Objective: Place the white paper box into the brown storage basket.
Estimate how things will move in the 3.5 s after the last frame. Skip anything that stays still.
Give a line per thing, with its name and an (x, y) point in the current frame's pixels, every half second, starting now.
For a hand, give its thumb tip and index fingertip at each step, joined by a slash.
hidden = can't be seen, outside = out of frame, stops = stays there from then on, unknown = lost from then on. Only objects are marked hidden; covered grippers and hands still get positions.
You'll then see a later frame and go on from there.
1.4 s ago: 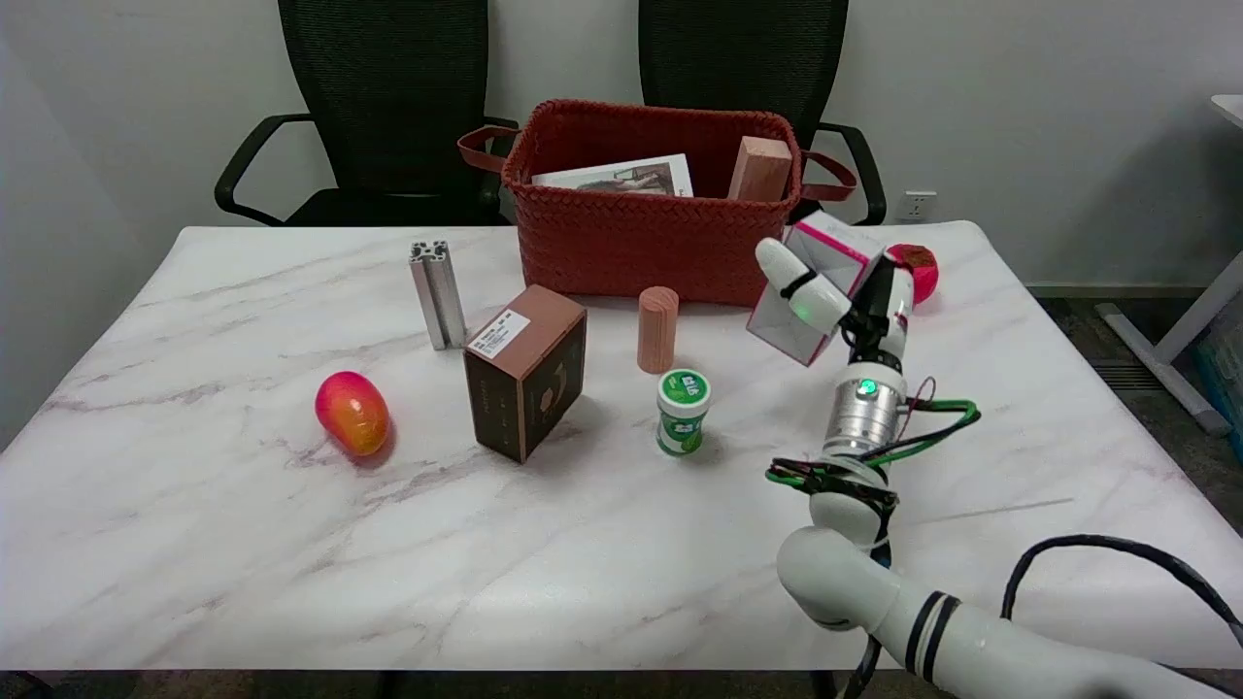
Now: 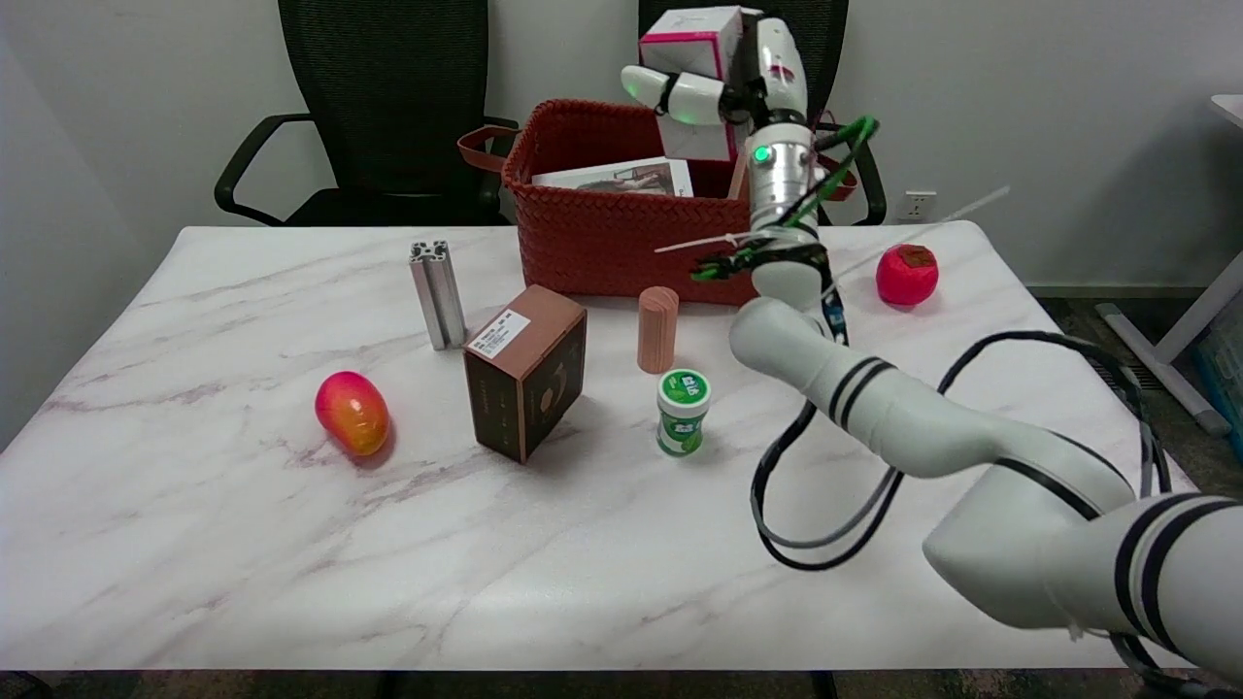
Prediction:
white paper box with pink edges: (697, 83) (649, 82) (660, 126) (680, 151) (674, 187) (668, 223) stops
white five-fingered robot hand: (629, 78)/(682, 33) (585, 99)/(627, 41) (604, 151)/(641, 93) (625, 175)/(658, 118) (622, 150)/(686, 64) (620, 124)/(713, 10) (722, 118)/(818, 19) (783, 115)/(882, 25)

